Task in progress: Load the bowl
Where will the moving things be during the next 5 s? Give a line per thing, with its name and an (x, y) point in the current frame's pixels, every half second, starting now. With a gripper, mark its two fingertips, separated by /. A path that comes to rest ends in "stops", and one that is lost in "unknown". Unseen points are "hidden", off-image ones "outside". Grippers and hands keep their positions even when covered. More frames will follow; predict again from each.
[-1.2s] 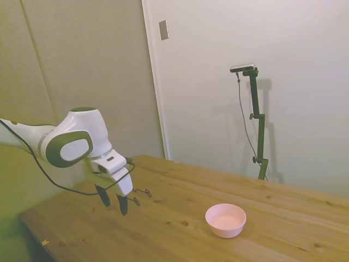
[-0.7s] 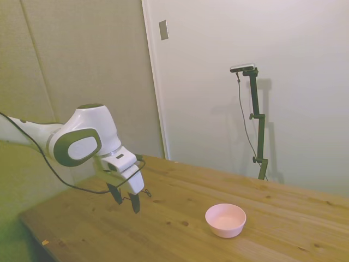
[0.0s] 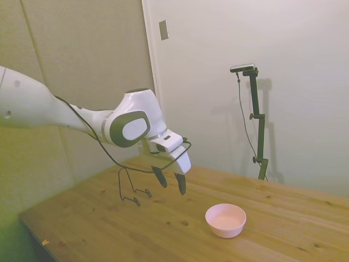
pink bowl: (226, 221) (226, 221) (226, 221) (226, 221) (226, 221) (224, 220) (212, 208) (183, 184) (154, 178) (139, 178) (135, 177)
robot gripper: (165, 188)/(183, 195) (191, 198)/(209, 206) (196, 204)/(211, 212) (200, 211)/(213, 218) (204, 215)/(213, 221) (207, 214)/(211, 217) (198, 200)/(200, 202) (169, 176)/(171, 177) (142, 169)/(143, 170) (129, 166)/(130, 168) (125, 165)/(127, 166)

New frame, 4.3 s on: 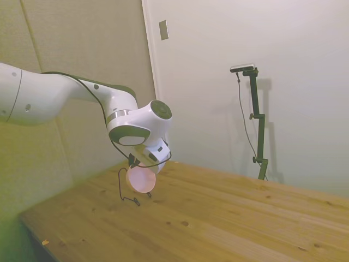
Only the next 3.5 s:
pink bowl: (141, 178) (137, 177) (133, 176) (132, 178) (132, 181) (133, 184) (133, 186) (133, 187)
robot gripper: (130, 167)/(131, 169) (127, 165)/(128, 167) (123, 164)/(125, 165) (122, 165)/(124, 167) (123, 168)/(125, 170) (123, 171)/(126, 173) (122, 171)/(127, 176) (122, 172)/(128, 178)

